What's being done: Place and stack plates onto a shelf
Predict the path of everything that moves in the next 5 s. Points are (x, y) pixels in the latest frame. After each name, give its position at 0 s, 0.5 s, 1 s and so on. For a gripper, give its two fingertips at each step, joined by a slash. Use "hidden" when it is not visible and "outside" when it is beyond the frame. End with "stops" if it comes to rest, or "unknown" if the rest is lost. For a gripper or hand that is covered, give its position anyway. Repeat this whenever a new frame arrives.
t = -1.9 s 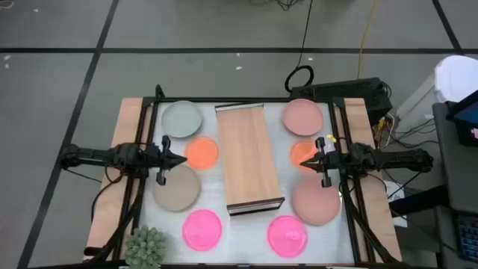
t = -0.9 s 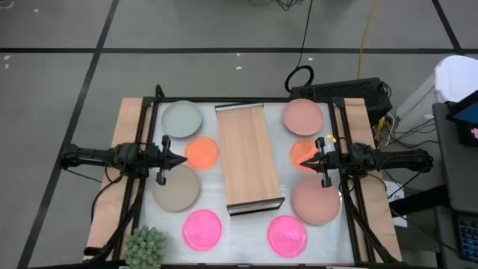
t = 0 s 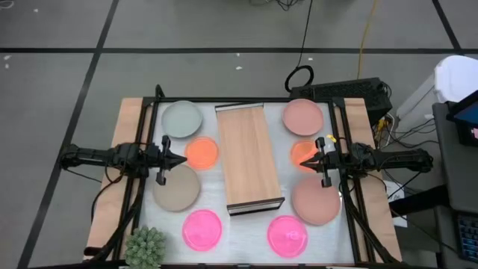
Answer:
robot's left gripper: (187, 160)/(187, 160) (187, 160)/(187, 160) (187, 160)/(187, 160) (187, 160)/(187, 160) (186, 159)/(186, 159) (177, 148)/(177, 149) (169, 137)/(169, 138) (174, 140)/(174, 140) (178, 145)/(178, 145) (179, 145)/(179, 145) (183, 150)/(183, 151)
robot's right gripper: (299, 166)/(299, 166) (299, 166)/(299, 166) (299, 166)/(299, 166) (299, 166)/(299, 166) (299, 166)/(299, 166) (299, 165)/(299, 165) (299, 166)/(299, 166) (300, 165)/(300, 165) (303, 158)/(303, 158) (302, 139)/(302, 139) (295, 144)/(295, 144)

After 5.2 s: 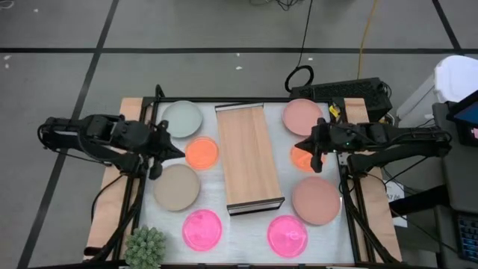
beige plate: (176, 188) (176, 188) (176, 188) (176, 188) (176, 188) (176, 187) (177, 185) (178, 184) (178, 183) (181, 182) (184, 182)
robot's left gripper: (186, 156)/(186, 156) (192, 165)/(192, 166) (186, 170)/(186, 170) (178, 160)/(179, 163) (171, 165)/(172, 169) (169, 164)/(172, 170) (170, 159)/(176, 169) (165, 157)/(171, 167) (168, 164)/(170, 168) (172, 165)/(172, 165) (174, 160)/(174, 160)

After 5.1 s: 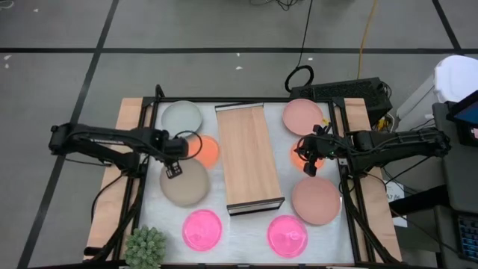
beige plate: (184, 182) (187, 175) (190, 168) (202, 157) (217, 129) (233, 120) (242, 125) (242, 128) (241, 131) stops
robot's left gripper: (174, 158)/(174, 159) (175, 154)/(175, 154) (179, 147)/(179, 148) (190, 129)/(190, 130) (205, 105)/(205, 105) (216, 104)/(217, 104) (224, 108)/(225, 109) (224, 108)/(225, 109) (228, 112)/(229, 113) (220, 115)/(221, 116) (216, 137)/(216, 139)

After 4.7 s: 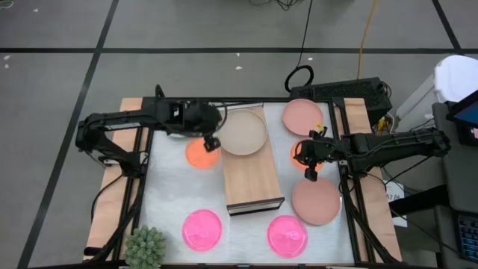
robot's left gripper: (217, 126)/(217, 127) (216, 141)/(217, 142) (218, 145)/(219, 146) (218, 140)/(219, 141) (218, 137)/(218, 139) (218, 148)/(218, 150) (218, 158)/(218, 159) stops
robot's right gripper: (293, 157)/(293, 157) (293, 157)/(293, 157) (292, 157)/(292, 157) (291, 158)/(291, 158) (290, 157)/(290, 157) (298, 162)/(298, 162) (296, 168)/(297, 167) (295, 170)/(297, 163) (296, 169)/(299, 163) stops

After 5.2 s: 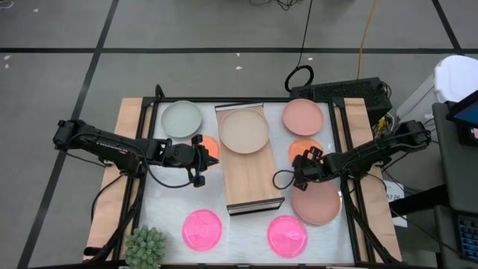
orange plastic plate: (305, 154) (303, 155) (306, 158) (305, 157) (297, 156) (286, 164) (275, 172) (264, 180) (256, 183) (254, 182) (253, 181)
robot's right gripper: (298, 166)/(298, 166) (298, 165)/(298, 165) (302, 168)/(302, 168) (303, 166)/(303, 166) (297, 168)/(297, 168) (289, 178)/(289, 178) (285, 189)/(285, 189) (280, 197)/(280, 197) (273, 193)/(273, 193) stops

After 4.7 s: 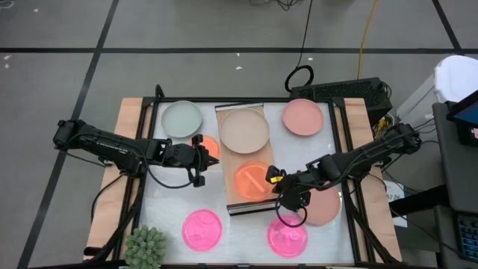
robot's left gripper: (218, 161)/(218, 163) (218, 161)/(218, 163) (218, 161)/(218, 163) (218, 161)/(218, 163) (218, 161)/(218, 163) (218, 161)/(218, 163) (217, 162)/(217, 163) (214, 162)/(214, 163) (213, 160)/(213, 161) (208, 156)/(209, 157) (198, 158)/(198, 159)
robot's right gripper: (271, 190)/(271, 190) (270, 191)/(270, 191) (269, 189)/(269, 189) (268, 189)/(268, 189) (269, 189)/(267, 187) (275, 190)/(271, 185) (280, 182)/(278, 177) (287, 179)/(286, 174) (297, 175)/(297, 170) stops

